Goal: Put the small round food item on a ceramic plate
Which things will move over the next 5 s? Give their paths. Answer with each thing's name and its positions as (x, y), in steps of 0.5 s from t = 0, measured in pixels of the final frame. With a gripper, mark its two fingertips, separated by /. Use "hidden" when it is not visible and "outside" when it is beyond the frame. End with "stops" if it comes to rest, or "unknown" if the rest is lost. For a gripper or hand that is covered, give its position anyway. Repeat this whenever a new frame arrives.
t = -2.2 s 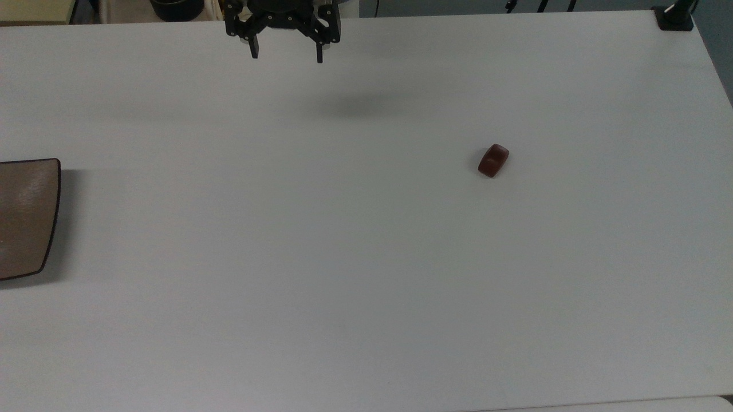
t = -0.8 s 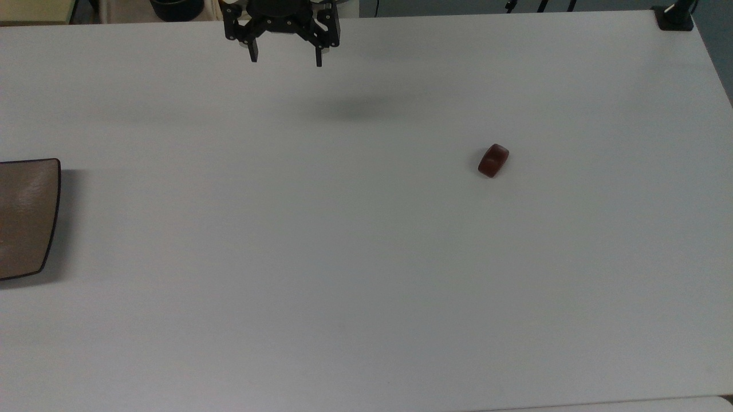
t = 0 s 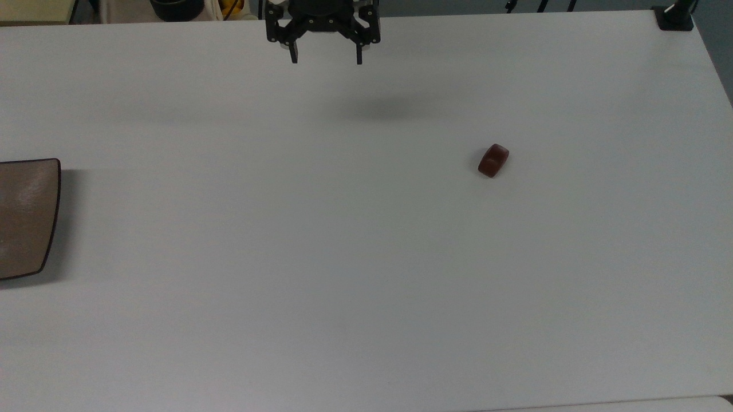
gripper: (299, 61)/(357, 61) (339, 60)/(397, 61) (369, 76)/(425, 80) (402, 96)/(457, 104) (436, 100)/(488, 114) (449, 121)/(498, 139) (463, 136)/(511, 152) (468, 151)/(515, 166) (470, 158)/(516, 172) (475, 166)/(506, 175) (485, 173)/(496, 177)

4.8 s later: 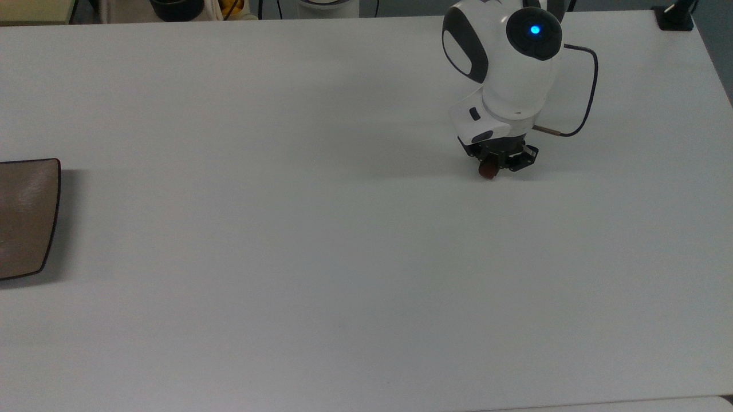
small reddish-brown sausage piece: (491, 164) (484, 160) (440, 148) (337, 155) (229, 158) (131, 163) (60, 179) hidden hidden (0, 221) hidden
gripper: (486, 172)/(497, 176) (482, 167)/(488, 168) (437, 154)/(443, 154) (327, 161)/(334, 161) (224, 163)/(231, 163) (128, 168)/(135, 168) (58, 185)/(65, 186) outside outside/(3, 217) outside/(19, 220) outside/(21, 220)

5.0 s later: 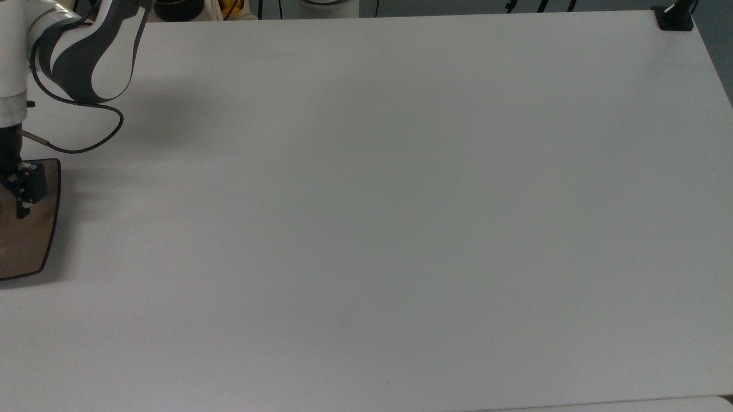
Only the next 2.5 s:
gripper: outside/(20, 220) (2, 180)/(52, 196) (26, 129)/(74, 142) (81, 96)/(131, 105) (163, 45)/(218, 48) (235, 29)/(295, 26)

